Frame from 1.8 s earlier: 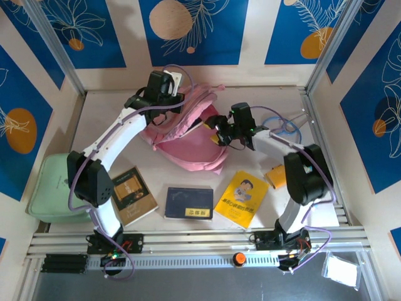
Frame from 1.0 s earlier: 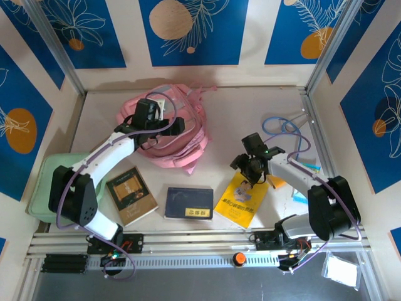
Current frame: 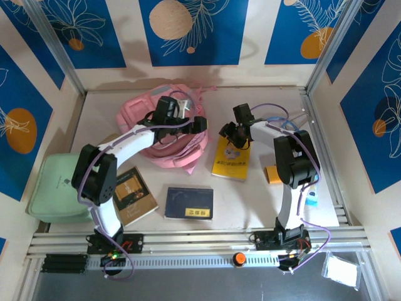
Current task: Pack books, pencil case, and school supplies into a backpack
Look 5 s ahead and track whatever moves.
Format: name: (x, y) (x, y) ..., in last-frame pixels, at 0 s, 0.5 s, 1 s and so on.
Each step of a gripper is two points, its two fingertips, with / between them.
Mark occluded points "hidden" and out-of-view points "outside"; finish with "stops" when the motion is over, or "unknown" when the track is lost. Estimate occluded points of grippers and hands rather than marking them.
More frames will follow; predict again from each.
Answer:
yellow book: (232, 157) (232, 157) (232, 157) (232, 157) (232, 156) (232, 156) (234, 152) (231, 148) (221, 142) (203, 129) (191, 117)
left gripper: (206, 124)/(202, 129) (226, 143)/(218, 147) (231, 147)/(219, 152) (230, 145)/(216, 152) (230, 147)/(215, 153) (227, 146)/(214, 153) (229, 144)/(221, 150) (227, 142)/(223, 146) (215, 139)/(212, 142) (196, 129)/(195, 132) (185, 119)/(184, 123)
right gripper: (220, 133)/(229, 141) (236, 146)/(245, 152) (242, 152)/(249, 157) (242, 155)/(249, 158) (242, 153)/(248, 157) (242, 152)/(248, 157) (242, 151)/(248, 156) (240, 149)/(248, 156) (238, 145)/(247, 155) (229, 140)/(239, 152) (212, 131)/(218, 145)

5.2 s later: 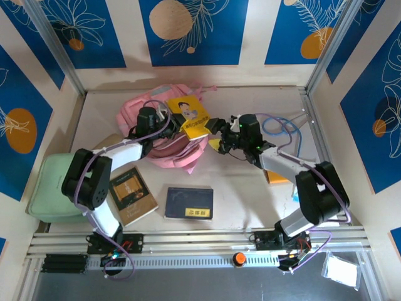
pink backpack: (164, 127) (164, 127) (164, 127) (164, 127) (164, 127) (164, 127) (164, 127) (164, 127) (171, 130) (173, 135) (175, 135)
yellow book: (190, 117) (189, 109) (192, 109) (204, 117) (218, 116) (227, 113) (231, 115) (230, 116) (237, 115) (219, 127) (201, 131)
left gripper: (185, 118)/(184, 122) (185, 112)/(184, 116) (182, 114)/(180, 120) (177, 122)/(171, 135) (174, 134)/(169, 139) (178, 143)/(174, 146) (180, 145)/(176, 148) (180, 142)/(177, 144) (172, 130)/(170, 133) (172, 128)/(170, 131) (174, 125)/(172, 128)
right gripper: (206, 128)/(209, 142) (200, 116)/(201, 131) (200, 120)/(202, 126) (211, 126)/(213, 130) (223, 127)/(225, 131) (230, 125)/(232, 129) (233, 126)/(235, 130) (233, 127)/(234, 131) (239, 128)/(241, 132) (226, 137)/(228, 141) (208, 138)/(210, 142)

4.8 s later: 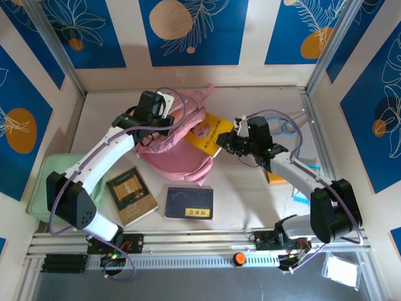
pink backpack: (174, 135) (176, 134) (177, 133) (173, 131) (169, 130) (165, 129) stops
yellow book: (209, 133) (190, 129) (175, 121) hidden hidden hidden hidden hidden hidden hidden hidden
dark blue book with yellow label: (189, 203) (189, 203) (189, 203) (189, 203) (189, 203) (189, 203) (189, 203) (194, 199) (201, 194) (212, 174) (216, 170)
right gripper: (217, 140)/(219, 144) (195, 135)/(197, 139) (184, 129)/(186, 132) (189, 136)/(192, 140) (194, 143)/(199, 147) (191, 178)/(197, 182) (196, 194)/(202, 195) (206, 190)/(211, 192) (215, 184)/(220, 187) (222, 159)/(227, 161) (211, 152)/(219, 160)

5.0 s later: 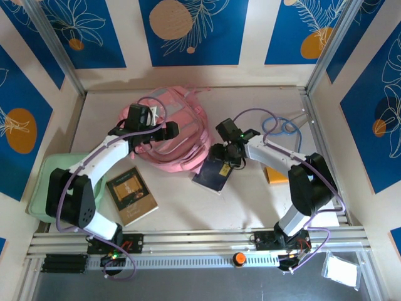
dark blue book with yellow label: (216, 170) (220, 169) (224, 169) (227, 169) (227, 169) (227, 169) (227, 169) (226, 169) (226, 168) (227, 168) (231, 162)
left gripper: (179, 129)/(174, 135) (189, 137)/(183, 143) (200, 145)/(193, 151) (210, 152)/(202, 157) (222, 155)/(210, 160) (215, 153)/(204, 158) (210, 153)/(199, 159) (216, 158)/(204, 164) (220, 161)/(208, 167) (220, 159)/(210, 165) (227, 155)/(221, 160)
right gripper: (211, 152)/(219, 160) (216, 154)/(224, 163) (221, 156)/(230, 166) (227, 157)/(234, 169) (234, 161)/(234, 172) (235, 162)/(234, 173) (235, 162)/(234, 173) (235, 162)/(234, 173) (235, 162)/(235, 173) (236, 162)/(235, 173) (237, 159)/(236, 171)

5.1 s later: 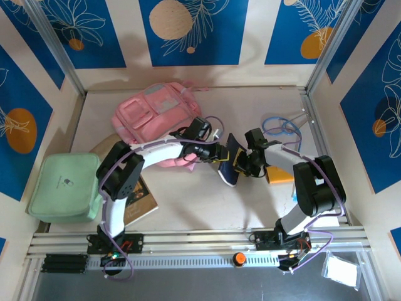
dark blue book with yellow label: (232, 160) (223, 152) (191, 126) (168, 111) (162, 103) (162, 101) (174, 104) (195, 108) (212, 109) (219, 110) (222, 110)
left gripper: (229, 154)/(224, 159) (219, 148)/(216, 152) (187, 129)/(185, 133) (165, 119)/(163, 123) (160, 113)/(158, 117) (159, 110)/(158, 115) (164, 117)/(161, 122) (172, 128)/(166, 133) (179, 137)/(173, 141) (181, 140)/(177, 143) (180, 136)/(178, 138)
right gripper: (237, 159)/(236, 170) (230, 153)/(238, 163) (214, 137)/(225, 148) (194, 123)/(202, 138) (176, 113)/(182, 129) (170, 111)/(174, 121) (181, 114)/(184, 119) (200, 117)/(203, 121) (217, 119)/(220, 123) (223, 120)/(226, 124) (225, 120)/(227, 124)

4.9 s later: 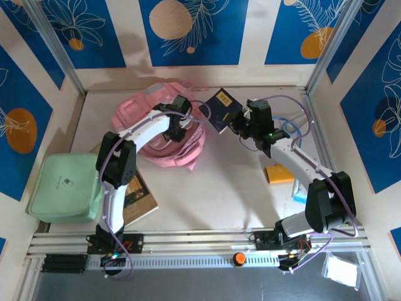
pink backpack: (160, 125) (164, 126) (170, 129) (173, 130) (175, 130) (176, 131) (176, 131) (177, 132) (173, 132) (172, 132) (179, 126)
dark blue book with yellow label: (221, 110) (228, 110) (216, 121) (201, 129) (189, 127) (180, 123) hidden hidden hidden hidden hidden
left gripper: (181, 138)/(179, 140) (177, 128)/(175, 130) (178, 120)/(176, 123) (179, 118)/(177, 121) (179, 117)/(177, 120) (179, 116)/(177, 119) (178, 115)/(176, 119) (179, 124)/(175, 130) (175, 135)/(166, 142) (170, 136)/(159, 147) (172, 127)/(159, 139)
right gripper: (224, 120)/(226, 124) (230, 121)/(232, 125) (221, 129)/(223, 133) (203, 135)/(206, 139) (192, 132)/(195, 136) (185, 128)/(188, 134) (186, 127)/(190, 140) (206, 132)/(214, 147) (213, 128)/(220, 136) (215, 127)/(221, 132) (215, 128)/(221, 133)

